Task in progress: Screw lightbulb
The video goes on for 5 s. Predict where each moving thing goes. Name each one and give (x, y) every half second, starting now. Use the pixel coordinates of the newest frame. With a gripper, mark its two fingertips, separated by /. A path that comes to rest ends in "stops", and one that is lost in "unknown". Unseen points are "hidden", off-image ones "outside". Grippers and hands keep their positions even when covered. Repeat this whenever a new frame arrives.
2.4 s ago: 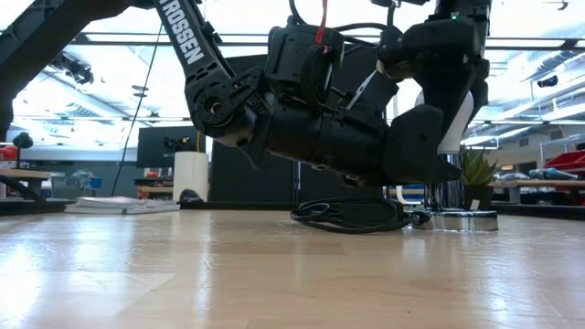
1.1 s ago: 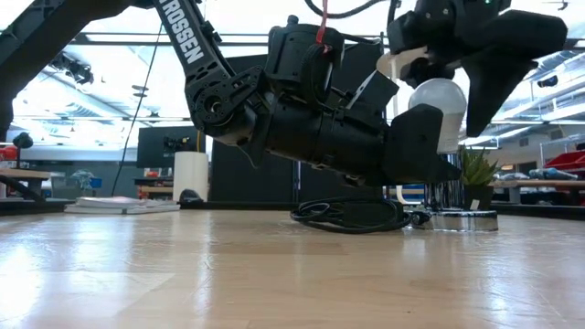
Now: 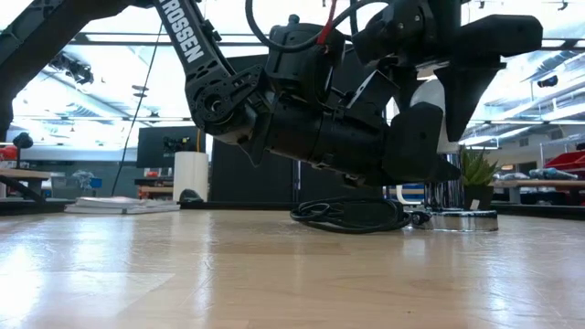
white light bulb: (441, 119) (441, 100) (444, 92) (454, 100) (455, 113) (456, 114) (458, 111) (457, 112) (454, 115) (456, 115) (459, 115)
robot's left gripper: (435, 179)/(457, 176) (435, 179)/(457, 177) (441, 178)/(463, 177) (444, 176)/(467, 175) stops
robot's right gripper: (455, 137)/(416, 136) (443, 111)/(413, 113) (452, 107)/(422, 116) (461, 108)/(427, 121) (456, 128)/(423, 138) (457, 134)/(426, 140) (457, 134)/(426, 139) (454, 136)/(424, 141) (454, 139)/(428, 148) (439, 140)/(428, 150) (434, 140)/(440, 150)

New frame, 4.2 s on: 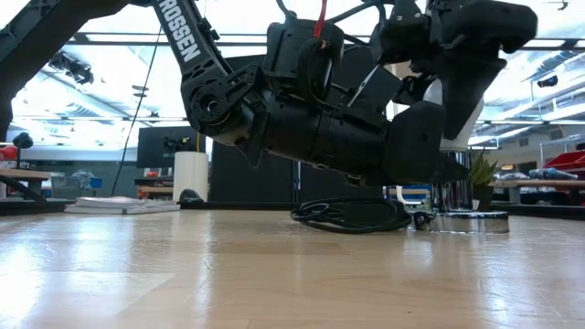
white light bulb: (453, 115) (457, 115) (461, 115) (472, 113) (470, 112) (468, 110) (465, 110) (462, 110) (460, 111) (454, 113) (451, 112)
robot's right gripper: (447, 139)/(424, 149) (434, 140)/(433, 151) (430, 128)/(432, 142) (419, 84)/(414, 102) (483, 67)/(447, 76) (506, 71)/(441, 73) (511, 119)/(440, 107) (484, 131)/(430, 122) (482, 132)/(434, 131) (477, 133)/(428, 137) (470, 133)/(426, 139)

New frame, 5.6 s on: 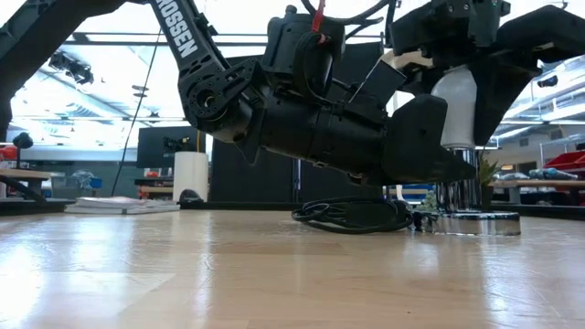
white light bulb: (459, 107) (457, 106) (458, 108) (460, 108) (461, 109) (462, 108) (468, 108) (583, 208) hidden hidden hidden
chrome lamp socket base: (464, 198) (464, 198) (464, 198) (464, 198) (463, 198) (463, 198) (463, 198) (463, 198) (456, 198) (446, 197) (446, 197)
robot's left gripper: (448, 179)/(471, 177) (448, 179)/(471, 177) (446, 178)/(469, 177) (445, 178)/(468, 177) (445, 178)/(468, 177) (445, 178)/(468, 177) (445, 178)/(468, 177) (445, 182)/(468, 181) (433, 195)/(460, 199) (425, 171)/(456, 173) (404, 168)/(431, 170)
robot's right gripper: (480, 142)/(436, 144) (473, 140)/(434, 142) (464, 139)/(444, 144) (451, 138)/(459, 146) (440, 138)/(469, 146) (438, 136)/(467, 147) (437, 128)/(463, 138) (474, 122)/(478, 129) (560, 65)/(546, 84) outside outside

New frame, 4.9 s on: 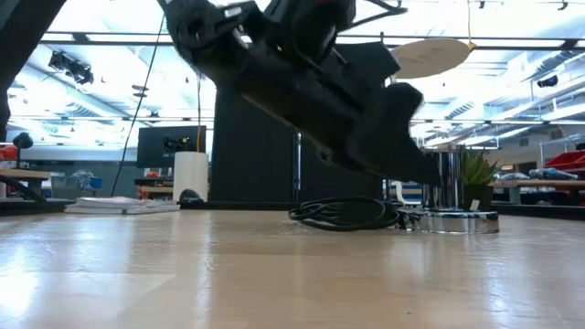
white light bulb: hidden hidden hidden hidden hidden hidden (583, 213) (578, 214) (579, 214) (580, 189) (582, 164)
robot's left gripper: (411, 173)/(439, 175) (388, 97)/(415, 85) (411, 13)/outside (414, 3)/outside outside (416, 5)/outside (414, 13)/outside (414, 13)/outside (413, 13)/outside (411, 20)/outside (411, 139)/(456, 132)
robot's right gripper: outside outside outside outside outside outside outside outside (570, 211)/(583, 195) (574, 210)/(583, 198) outside/(581, 142)

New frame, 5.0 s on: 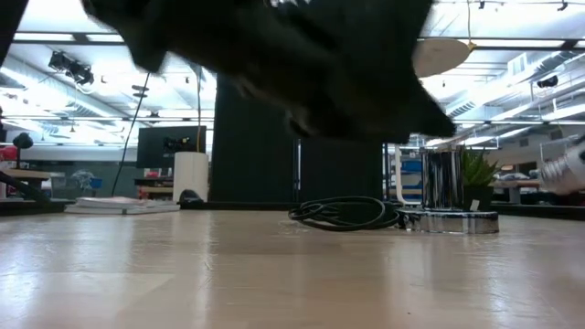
white light bulb: (582, 164) (550, 78) (520, 67) (499, 69) (477, 72) (466, 80) (458, 90) (454, 97) (455, 99) stops
chrome lamp socket base: (446, 197) (446, 197) (446, 197) (447, 197) (448, 197) (450, 197) (453, 197) (456, 197) stops
coiled black power cord: (346, 214) (346, 214) (346, 214) (349, 214) (353, 214) (355, 214) (357, 214) (359, 214) stops
robot's left gripper: (411, 139)/(456, 132) (417, 166)/(452, 164) (414, 165)/(446, 163) (423, 170)/(456, 171) (427, 170)/(446, 170) (433, 166)/(458, 163) (442, 163)/(471, 161) (454, 177)/(481, 176) (463, 168)/(484, 167) stops
robot's right gripper: outside/(581, 142) (533, 70)/(519, 79) (500, 75)/(477, 92) (493, 82)/(469, 103) (461, 81)/(442, 100) (454, 84)/(437, 102) (450, 107)/(428, 121) (449, 108)/(427, 121) (454, 106)/(428, 119) (452, 113)/(426, 127) (462, 111)/(433, 126)

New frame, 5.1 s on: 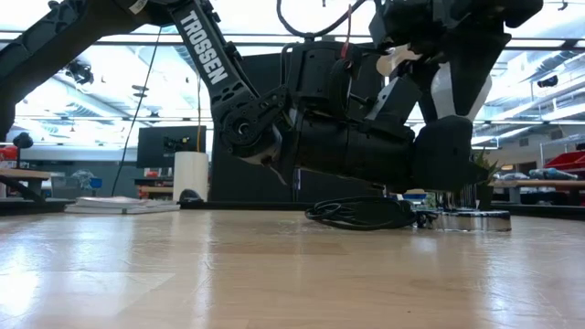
white light bulb: (460, 101) (466, 100) (467, 100) (462, 96) (454, 98) (449, 101) (445, 106) (444, 109) (446, 108) (446, 110) (439, 117)
chrome lamp socket base: (461, 197) (461, 197) (464, 196) (466, 179) (466, 178) (465, 178) (462, 180) (461, 181) (462, 182) (461, 183) (454, 186)
robot's left gripper: (462, 172)/(484, 171) (463, 169)/(484, 169) (467, 166)/(489, 166) (468, 145)/(490, 143) (467, 144)/(488, 141) (467, 148)/(488, 144) (466, 157)/(488, 153) (465, 155)/(487, 151) (467, 156)/(489, 152) (465, 159)/(487, 156) (460, 159)/(482, 156)
robot's right gripper: (461, 112)/(432, 126) (475, 113)/(440, 127) (480, 114)/(439, 127) (469, 111)/(434, 125) (449, 108)/(418, 122) (439, 113)/(415, 125) (432, 119)/(417, 130) (424, 119)/(411, 130) (434, 117)/(420, 130) (426, 121)/(418, 130) (420, 124)/(405, 129)

